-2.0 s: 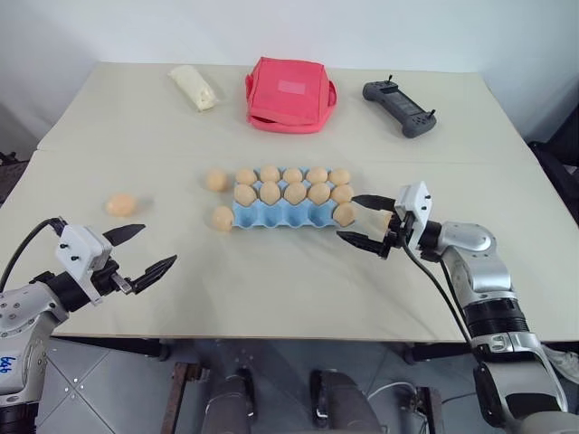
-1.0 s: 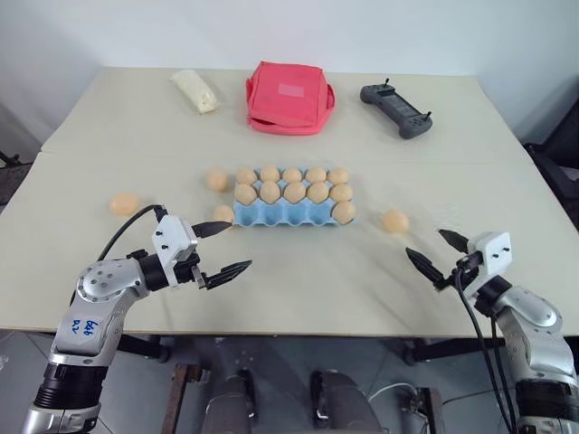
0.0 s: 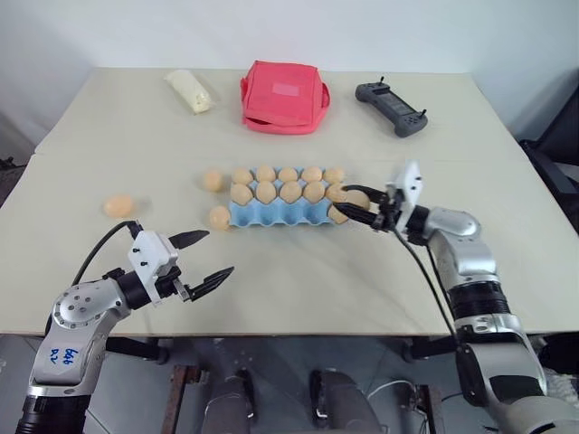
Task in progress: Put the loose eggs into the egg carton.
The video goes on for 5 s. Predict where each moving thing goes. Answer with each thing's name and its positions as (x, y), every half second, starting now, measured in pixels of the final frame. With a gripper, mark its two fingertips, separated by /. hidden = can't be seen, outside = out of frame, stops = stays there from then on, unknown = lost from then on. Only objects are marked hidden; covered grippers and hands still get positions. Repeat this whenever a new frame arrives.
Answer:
brown egg: (356, 202) (319, 206) (316, 212) (317, 213) (319, 213) (323, 212) stops
brown egg: (220, 218) (219, 219) (220, 219) (222, 218) (225, 217) (226, 214) (238, 211) (301, 195) (299, 211) stops
brown egg: (213, 180) (213, 181) (214, 181) (215, 180) (219, 179) (223, 178) (231, 177) (225, 179) (216, 178) (227, 178) (223, 178)
brown egg: (119, 206) (118, 206) (119, 206) (120, 205) (126, 203) (130, 201) (141, 198) (131, 201) (128, 203) (134, 200) (134, 201)
left gripper: (210, 231)/(234, 267) (199, 241)/(224, 273) (195, 230)/(220, 261) (199, 217)/(222, 245) (212, 205)/(232, 232) (224, 208)/(239, 223) (234, 203)/(252, 222) (299, 189)/(311, 209) (280, 177)/(294, 208) (156, 221)/(187, 242) (151, 186)/(187, 200)
right gripper: (341, 188)/(332, 203) (307, 185)/(290, 211) (322, 196)/(309, 231) (335, 215)/(327, 254) (341, 224)/(335, 267) (342, 231)/(334, 272) (340, 233)/(333, 273) (380, 224)/(362, 261) (375, 217)/(355, 253) (355, 207)/(337, 245) (349, 208)/(334, 246)

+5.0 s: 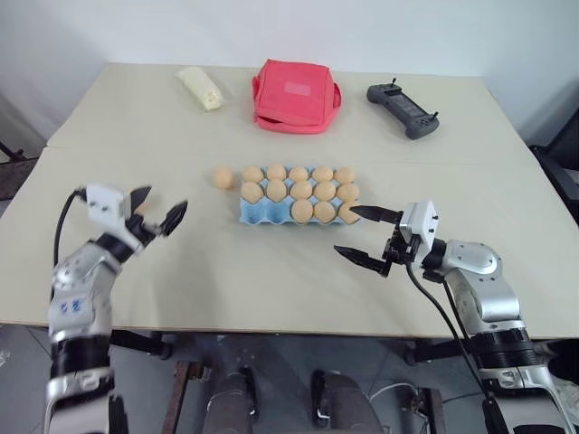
brown egg: (325, 212) (320, 212) (320, 211) (321, 211) (324, 212) (318, 211) (318, 211) (317, 210) (315, 210) stops
brown egg: (302, 211) (299, 210) (299, 210) (299, 210) (301, 210) (297, 210) (296, 210) (295, 210) (293, 210) (290, 210) (289, 209)
brown egg: (223, 178) (219, 179) (218, 184) (214, 175) (244, 162) (275, 205) (270, 212) (269, 212) (267, 212) stops
brown egg: (134, 201) (126, 203) (125, 203) (127, 203) hidden (125, 203) (124, 204) (122, 204) stops
left gripper: (151, 186)/(187, 200) (201, 163)/(226, 164) (214, 168)/(238, 172) (210, 164)/(229, 169) (247, 148)/(260, 164) (274, 184)/(284, 207) (207, 199)/(228, 224) (97, 233)/(137, 247) (65, 223)/(109, 224) (89, 190)/(124, 190) (116, 194)/(139, 197)
right gripper: (349, 208)/(334, 246) (348, 206)/(331, 245) (351, 206)/(331, 243) (354, 204)/(333, 241) (363, 204)/(341, 241) (363, 203)/(342, 239) (357, 203)/(337, 241) (347, 207)/(331, 249) (342, 209)/(327, 250) (339, 207)/(324, 247) (339, 205)/(323, 245)

